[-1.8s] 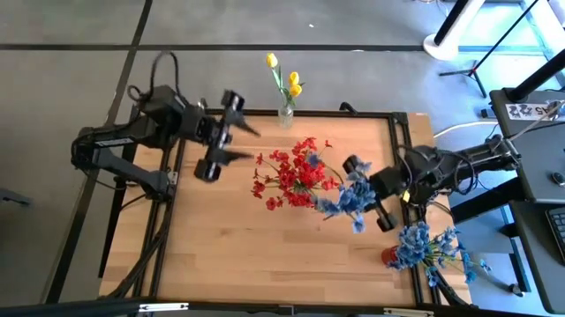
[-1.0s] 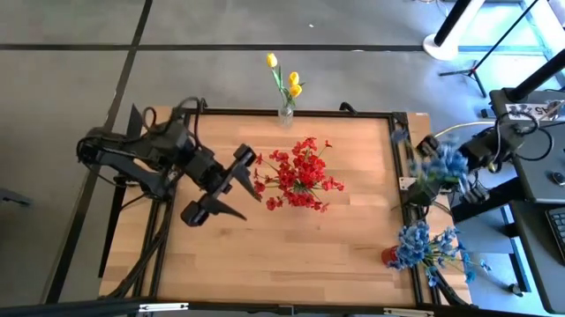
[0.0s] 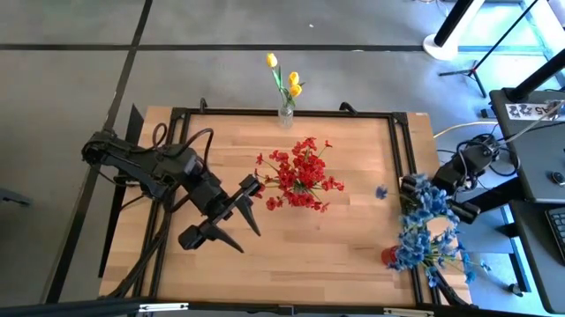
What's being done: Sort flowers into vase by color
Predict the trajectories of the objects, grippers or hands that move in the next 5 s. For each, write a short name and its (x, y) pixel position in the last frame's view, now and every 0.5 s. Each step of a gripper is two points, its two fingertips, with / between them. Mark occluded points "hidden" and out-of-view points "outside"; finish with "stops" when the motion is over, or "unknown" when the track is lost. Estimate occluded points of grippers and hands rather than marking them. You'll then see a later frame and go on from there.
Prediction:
blue flower bunch: (422, 203) (418, 213) (418, 212) (415, 212) (412, 212) (414, 216) (415, 220) (415, 223) (413, 222) (407, 225) (395, 229)
blue flower bunch: (431, 252) (427, 249) (415, 246) (413, 245) (411, 244) (417, 247) (423, 251) (426, 253) (419, 251) (416, 248) (415, 247)
red vase: (393, 256) (391, 256) (385, 252) (382, 251) (379, 249) (383, 254) (388, 258) (390, 261) (383, 256) (379, 252) (379, 251)
robot's left gripper: (258, 236)/(243, 251) (266, 222)/(252, 238) (273, 207)/(261, 222) (275, 202)/(263, 217) (275, 202)/(263, 218) (275, 203)/(263, 219) (275, 203)/(263, 219) (275, 203)/(263, 218) (280, 194)/(270, 210) stops
robot's right gripper: (421, 222)/(421, 222) (412, 230)/(412, 229) (409, 228)/(409, 228) (413, 219)/(413, 218) (403, 222)/(402, 221) (404, 227)/(403, 226) (401, 231)/(401, 231) (410, 233)/(409, 233) (405, 235)/(405, 234) (400, 241)/(400, 241) (386, 244)/(385, 243)

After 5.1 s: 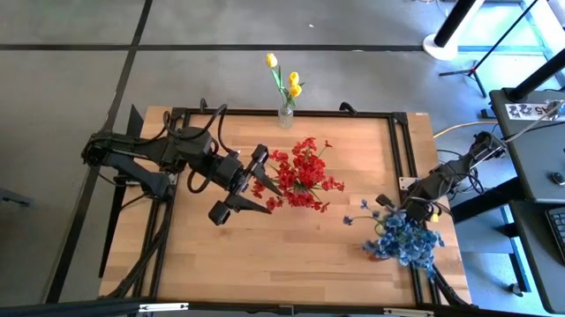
robot's left gripper: (281, 196)/(271, 212) (281, 196)/(271, 212) (281, 196)/(271, 212) (281, 196)/(270, 212) (281, 195)/(270, 211) (268, 194)/(257, 210) (256, 197)/(246, 210) (250, 161)/(245, 173) (234, 162)/(230, 174) (230, 169)/(227, 181) (230, 170)/(227, 182)
robot's right gripper: (385, 243)/(384, 243) (393, 246)/(384, 239) (393, 243)/(383, 234) (397, 229)/(387, 219) (393, 222)/(385, 211) (395, 209)/(388, 197) (363, 200)/(360, 186) (340, 162)/(340, 150) (365, 149)/(368, 139) (376, 153)/(379, 144) (374, 156)/(374, 156)

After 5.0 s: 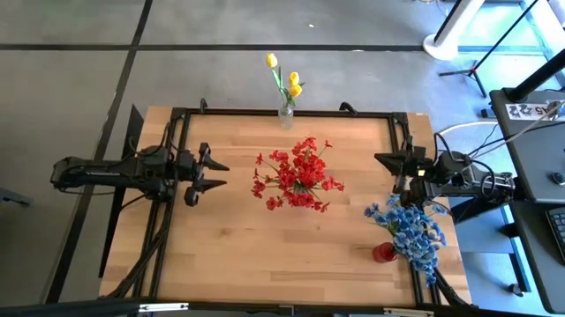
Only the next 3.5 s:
robot's left gripper: (230, 170)/(227, 182) (228, 177)/(224, 189) (223, 186)/(219, 197) (222, 185)/(218, 197) (224, 181)/(221, 192) stops
robot's right gripper: (374, 156)/(374, 156) (362, 175)/(362, 175) (357, 187)/(357, 187) (354, 180)/(354, 178) stops

